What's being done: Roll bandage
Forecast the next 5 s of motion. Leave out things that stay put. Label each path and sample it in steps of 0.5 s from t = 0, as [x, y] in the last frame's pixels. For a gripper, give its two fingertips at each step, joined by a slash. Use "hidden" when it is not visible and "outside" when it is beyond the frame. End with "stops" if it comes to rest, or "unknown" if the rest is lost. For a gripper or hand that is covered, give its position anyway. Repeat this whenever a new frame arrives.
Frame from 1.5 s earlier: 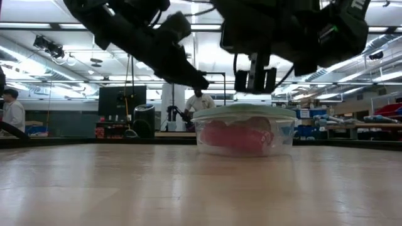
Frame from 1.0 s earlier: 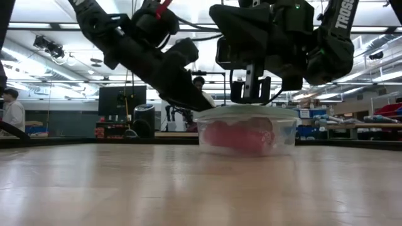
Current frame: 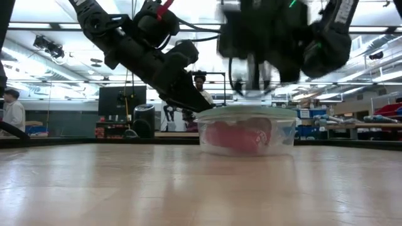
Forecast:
clear plastic container: [247, 133] [250, 133] [252, 134] [254, 134] [254, 134] [256, 134] [256, 134] [256, 134] [258, 134] stops
pale green lid: [247, 112] [250, 113] [252, 113] [254, 113] [254, 112] [256, 113] [256, 112] [256, 112] [258, 113] stops
red rolled bandage: [238, 136] [240, 136] [241, 136] [242, 136] [242, 136] [244, 136] [244, 136] [244, 136] [246, 136] [248, 136] [250, 136]
robot's left gripper: [210, 114]/[212, 112] [210, 115]/[212, 113] [211, 114]/[212, 112] [211, 113]/[213, 111] [211, 114]/[212, 111] [213, 111]/[215, 108] [224, 96]/[223, 93] [227, 93]/[225, 93] [238, 107]/[237, 110] [235, 110]/[235, 113] [235, 110]/[235, 113]
robot's right gripper: [220, 1]/[220, 1] outside outside outside [232, 33]/[232, 34] [239, 65]/[239, 65] [238, 67]/[238, 67] [236, 67]/[236, 68] [235, 67]/[235, 67] [246, 17]/[245, 17] [246, 20]/[246, 21]

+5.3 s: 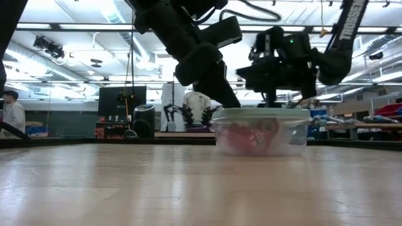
robot's left gripper: [237, 109]/[237, 112] [237, 108]/[237, 111] [237, 107]/[237, 110] [236, 107]/[236, 111] [236, 106]/[236, 110] [236, 106]/[236, 110] [236, 106]/[236, 109] [238, 102]/[238, 106] [244, 86]/[245, 88] [252, 78]/[253, 74] [251, 101]/[250, 100]
robot's right gripper: [240, 84]/[240, 86] [234, 56]/[234, 56] [242, 18]/[242, 19] [250, 25]/[250, 26] [249, 62]/[249, 64] [253, 86]/[253, 87] [257, 53]/[257, 54] [253, 53]/[253, 54] [253, 42]/[253, 42] [240, 78]/[240, 78] [235, 88]/[235, 89]

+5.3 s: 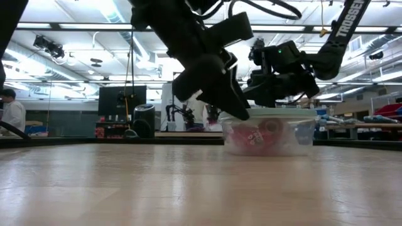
clear plastic container: [268, 134] [269, 134] [254, 134] stops
pale green lid: [268, 114] [271, 112] [253, 116] stops
red rolled bandage: [256, 136] [258, 136] [246, 136] stops
robot's left gripper: [249, 109]/[248, 115] [229, 116]/[228, 126] [224, 104]/[224, 111] [233, 100]/[233, 105] [260, 83]/[262, 81] [265, 74]/[270, 66] [260, 80]/[265, 72] [257, 83]/[262, 77] [281, 43]/[283, 29] [265, 66]/[267, 52] [262, 63]/[264, 48]
robot's right gripper: [238, 95]/[238, 96] [241, 94]/[241, 94] [249, 81]/[249, 82] [262, 89]/[262, 89] [257, 71]/[257, 72] [257, 65]/[257, 66] [257, 72]/[257, 73] [252, 54]/[252, 54] [251, 46]/[251, 47] [258, 42]/[258, 43] [253, 41]/[253, 42]

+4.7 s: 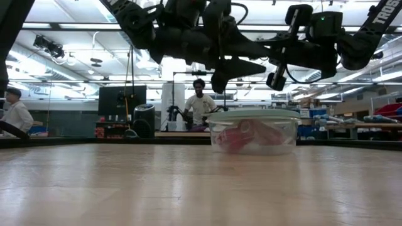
robot's left gripper: [266, 69]/[269, 54] [256, 71]/[259, 58] [246, 90]/[250, 79] [234, 117]/[237, 112] [231, 120]/[234, 115] [232, 119]/[235, 114] [233, 119]/[236, 114] [230, 121]/[233, 116] [238, 100]/[237, 98] [235, 103]/[232, 108] [232, 105]/[228, 112]
robot's right gripper: [253, 42]/[253, 43] [255, 50]/[255, 52] [244, 39]/[244, 40] [233, 49]/[233, 50] [225, 69]/[225, 69] [222, 70]/[222, 70] [218, 76]/[218, 76] [218, 73]/[218, 74] [222, 67]/[222, 67] stops

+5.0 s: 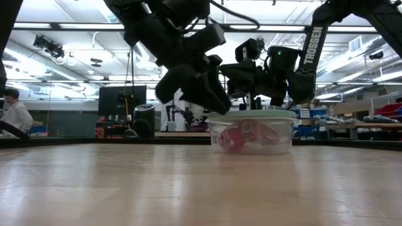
clear plastic container: [252, 134] [252, 134] [250, 134] [249, 134] [249, 134] [248, 134] [248, 134] [247, 131] [244, 134] stops
robot's left gripper: [232, 105]/[228, 112] [228, 109]/[223, 116] [226, 109]/[221, 117] [230, 101]/[226, 111] [230, 101]/[225, 111] [229, 102]/[225, 111] [229, 101]/[225, 111] [229, 101]/[225, 111] [228, 101]/[224, 111] [226, 98]/[228, 105] [232, 104]/[235, 108]
robot's right gripper: [222, 67]/[222, 67] [218, 52]/[218, 52] [212, 60]/[212, 61] [216, 57]/[216, 58] [217, 80]/[218, 81] [221, 47]/[221, 48] [222, 64]/[222, 65] [209, 61]/[209, 62] [210, 64]/[210, 65] [214, 65]/[214, 66] [246, 55]/[246, 56]

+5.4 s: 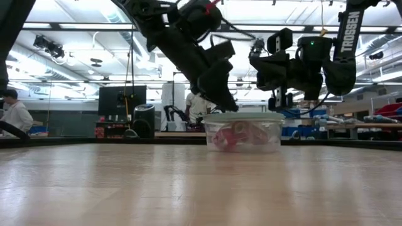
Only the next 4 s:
clear plastic container: [244, 134] [246, 134] [249, 134] [250, 134] [248, 134] [247, 134] [249, 134] [251, 134] [252, 134]
pale green lid: [244, 117] [246, 117] [249, 116] [250, 115] [248, 111] [247, 109] [249, 110] [251, 111] [252, 112]
robot's left gripper: [232, 108]/[237, 109] [230, 119]/[235, 121] [236, 119]/[240, 119] [235, 123]/[235, 122] [232, 118]/[228, 114] [229, 120]/[227, 117] [231, 119]/[230, 116] stops
robot's right gripper: [252, 60]/[252, 61] [252, 61]/[252, 61] [264, 63]/[264, 64] [267, 54]/[267, 55] [269, 35]/[270, 36] [252, 15]/[252, 16] [266, 36]/[266, 37] [256, 16]/[255, 16] [251, 52]/[251, 53]

